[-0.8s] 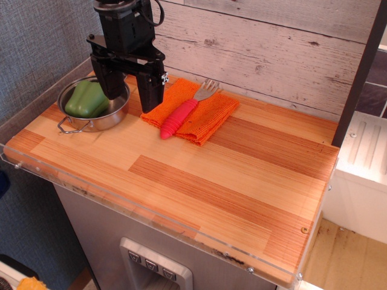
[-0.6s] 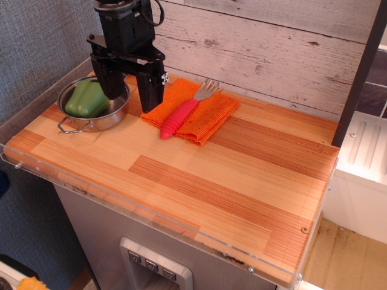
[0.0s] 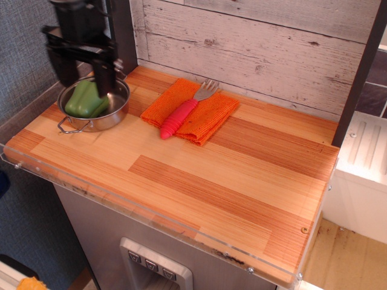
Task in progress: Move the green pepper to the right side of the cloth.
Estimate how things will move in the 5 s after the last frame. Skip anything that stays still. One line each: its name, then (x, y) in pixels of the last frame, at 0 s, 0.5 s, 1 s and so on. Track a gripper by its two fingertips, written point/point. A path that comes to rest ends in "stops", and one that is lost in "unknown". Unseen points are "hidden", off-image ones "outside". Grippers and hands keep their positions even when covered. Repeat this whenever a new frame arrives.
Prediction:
green bell pepper: (88, 100) (88, 100) (89, 100) (90, 100) (89, 79) (146, 74) (208, 97) (261, 123) (271, 131) stops
black robot gripper: (69, 84)/(105, 96) (50, 86)/(86, 96) (61, 97)/(93, 106) (70, 105)/(99, 114) (70, 81)/(98, 89) (124, 73)/(154, 82) (187, 95)/(218, 107) (241, 122)/(275, 136) (241, 126)/(280, 143) (196, 114)/(238, 130) (157, 103)/(199, 117)

